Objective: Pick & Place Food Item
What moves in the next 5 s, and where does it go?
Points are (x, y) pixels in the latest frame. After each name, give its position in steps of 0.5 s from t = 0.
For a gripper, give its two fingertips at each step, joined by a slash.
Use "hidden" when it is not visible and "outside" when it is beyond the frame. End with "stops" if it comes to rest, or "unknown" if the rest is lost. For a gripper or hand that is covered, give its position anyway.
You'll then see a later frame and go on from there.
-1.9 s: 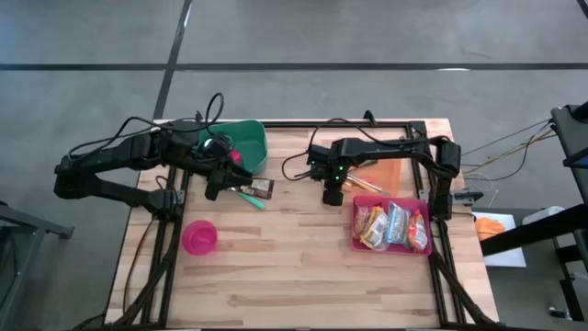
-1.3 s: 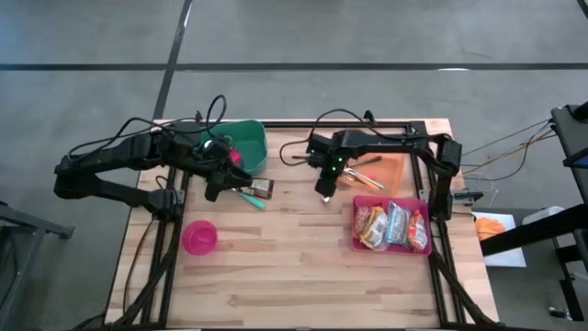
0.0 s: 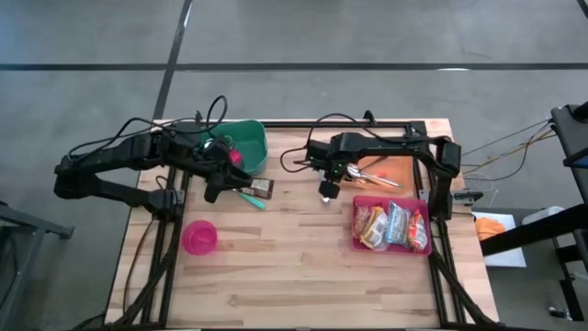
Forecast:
metal spoon: (324, 186) (324, 186) (324, 186) (324, 186) (324, 186) (323, 185) (321, 183) (318, 181) (327, 171) (352, 166) (374, 166)
robot's right gripper: (332, 178)/(332, 178) (338, 181)/(338, 181) (335, 179)/(335, 179) (320, 179)/(323, 177) (318, 180)/(325, 175) (320, 186)/(326, 182) (321, 184)/(322, 183) (315, 178)/(315, 177) (318, 165)/(319, 165) (352, 156)/(352, 156) (378, 158)/(378, 159)

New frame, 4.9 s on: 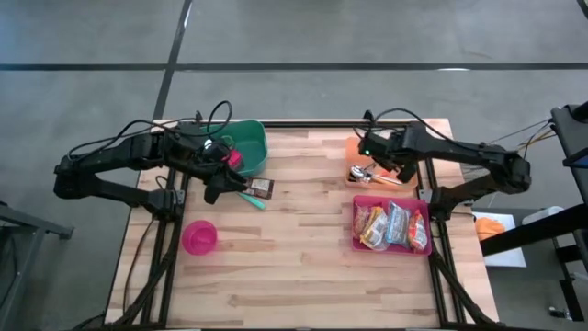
metal spoon: (375, 165) (369, 172) (369, 175) (368, 178) (368, 179) (370, 179) hidden hidden hidden hidden hidden
robot's right gripper: (379, 160)/(380, 160) (378, 161)/(378, 162) (372, 168)/(373, 169) (374, 174)/(374, 174) (372, 173)/(375, 177) (367, 170)/(376, 178) (363, 166)/(375, 176) (348, 157)/(365, 156) (333, 169)/(349, 163) (330, 170)/(346, 162) (333, 165)/(349, 157)

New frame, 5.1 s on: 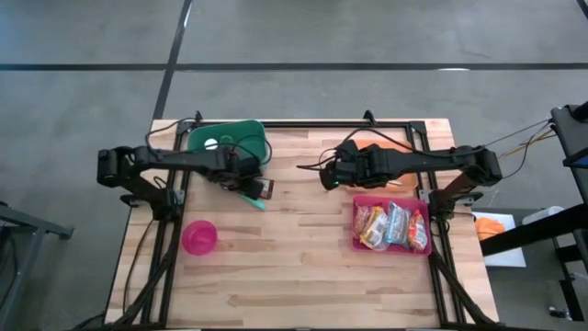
brown food packet: (254, 187) (257, 186) (259, 184) (261, 179) (268, 173) (275, 166) (278, 146) (278, 121) (281, 119) (286, 120) (290, 124)
robot's left gripper: (238, 185)/(246, 188) (240, 190)/(247, 192) (245, 189)/(251, 191) (248, 190)/(248, 190) (256, 190)/(256, 190) (262, 181)/(262, 181) (270, 172)/(270, 172) (271, 140)/(271, 140) (278, 142)/(278, 142) (277, 139)/(277, 139) (286, 144)/(286, 144)
robot's right gripper: (333, 164)/(349, 156) (333, 164)/(349, 155) (333, 165)/(349, 156) (333, 165)/(349, 156) (331, 173)/(347, 163) (324, 168)/(337, 160) (311, 160)/(322, 156) (299, 129)/(309, 126) (286, 126)/(296, 122) (290, 121)/(302, 118) (292, 121)/(300, 119)

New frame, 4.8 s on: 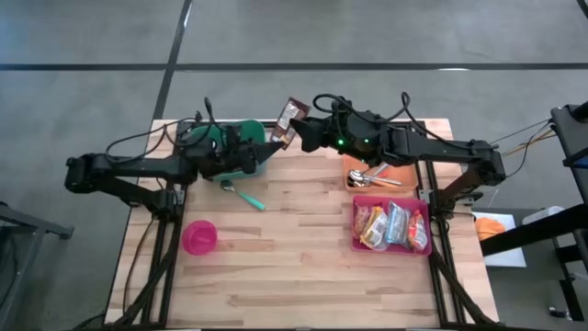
brown food packet: (289, 123) (292, 126) (291, 131) (292, 167) (291, 196) (285, 203) (281, 207) (281, 206) (277, 197) (260, 178) (239, 155)
robot's left gripper: (284, 144)/(284, 144) (287, 145)/(287, 145) (289, 159)/(288, 161) (276, 184)/(266, 189) (272, 178)/(266, 183) (276, 197)/(266, 205) (277, 204)/(271, 209) (274, 206)/(274, 206) (269, 202)/(269, 202) (256, 179)/(256, 179) (236, 152)/(236, 152)
robot's right gripper: (290, 121)/(302, 118) (294, 122)/(295, 122) (293, 124)/(293, 124) (297, 168)/(297, 167) (293, 203)/(292, 202) (284, 209)/(284, 208) (282, 207)/(282, 206) (282, 208)/(281, 205) (283, 209)/(280, 197) (291, 191)/(292, 178) (297, 174)/(301, 163)

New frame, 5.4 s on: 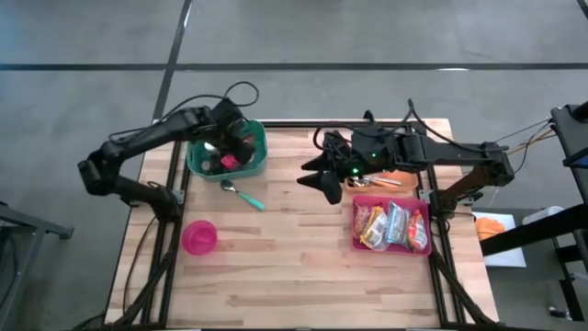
brown food packet: (244, 147) (252, 150) (250, 154) stops
robot's left gripper: (242, 150)/(242, 150) (250, 151)/(250, 151) (247, 155)/(247, 155) (249, 157)/(249, 157) (248, 160)/(253, 162) (242, 154)/(253, 160) (240, 186)/(242, 199) (241, 192)/(238, 205) stops
robot's right gripper: (298, 181)/(301, 168) (298, 189)/(301, 176) (299, 191)/(301, 178) (299, 191)/(301, 178) (299, 191)/(301, 178) (300, 192)/(302, 178) (300, 192)/(302, 179) (300, 194)/(303, 180) (301, 200)/(303, 186) stops

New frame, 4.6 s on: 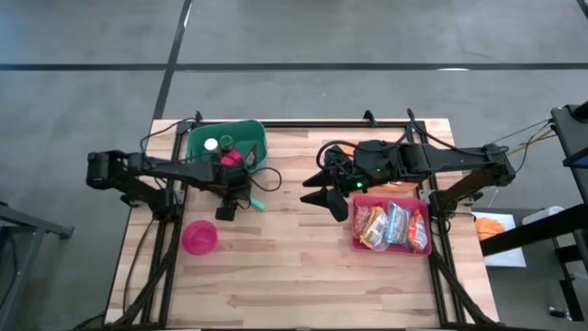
teal-handled spoon: (243, 195) (242, 200) (242, 203) (247, 200) (261, 202) (273, 204) (279, 209) (285, 216) (284, 220) (282, 217) (281, 208)
robot's left gripper: (239, 193)/(237, 205) (241, 196)/(238, 207) (241, 206)/(241, 207) (246, 203)/(246, 204) (260, 207)/(261, 208) (274, 204)/(274, 204) (281, 214)/(282, 214) (287, 217)/(288, 217) (287, 221)/(287, 221) (287, 221)/(287, 221) (295, 214)/(295, 216)
robot's right gripper: (301, 200)/(303, 186) (301, 200)/(303, 186) (301, 200)/(303, 186) (301, 200)/(303, 186) (313, 213)/(312, 195) (308, 215)/(304, 196) (304, 217)/(299, 199) (303, 216)/(297, 198) (303, 212)/(300, 202) (302, 208)/(301, 206) (305, 205)/(305, 203)

